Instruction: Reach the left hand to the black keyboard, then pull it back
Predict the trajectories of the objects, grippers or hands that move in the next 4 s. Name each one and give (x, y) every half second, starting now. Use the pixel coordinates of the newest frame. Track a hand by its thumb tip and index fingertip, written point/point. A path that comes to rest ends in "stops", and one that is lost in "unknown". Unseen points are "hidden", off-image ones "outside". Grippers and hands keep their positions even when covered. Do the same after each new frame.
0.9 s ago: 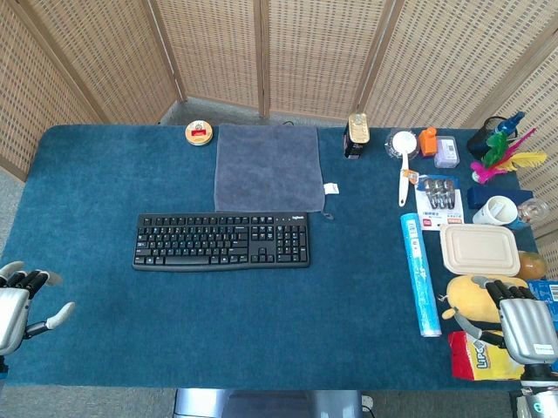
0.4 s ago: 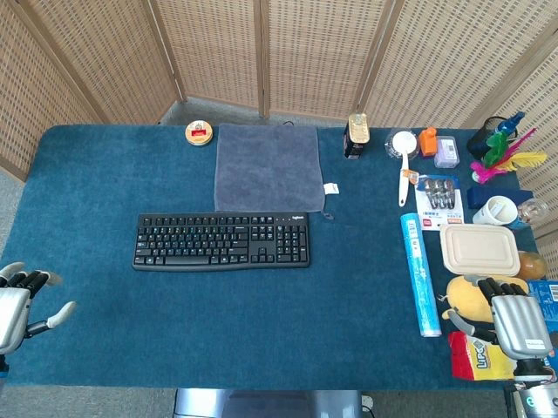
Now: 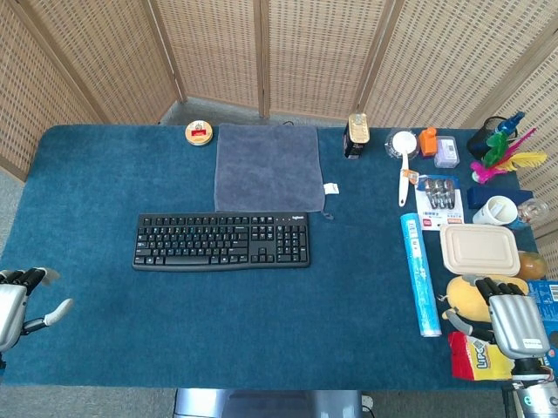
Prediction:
left robot hand: (71, 300)/(58, 276) (85, 301)/(75, 259) (106, 291)/(96, 252) (133, 277)/(128, 246) (148, 267)/(143, 243) (158, 266)/(152, 245) (158, 266)/(152, 244) (142, 264)/(135, 234) (98, 277)/(87, 234)
right robot hand: (447, 312)/(463, 277) (453, 313)/(468, 278) (453, 313)/(468, 278) (455, 313)/(471, 280) (457, 313)/(475, 281) (458, 313)/(477, 282) (460, 314)/(480, 284) (461, 313)/(480, 281) (454, 306)/(473, 272)

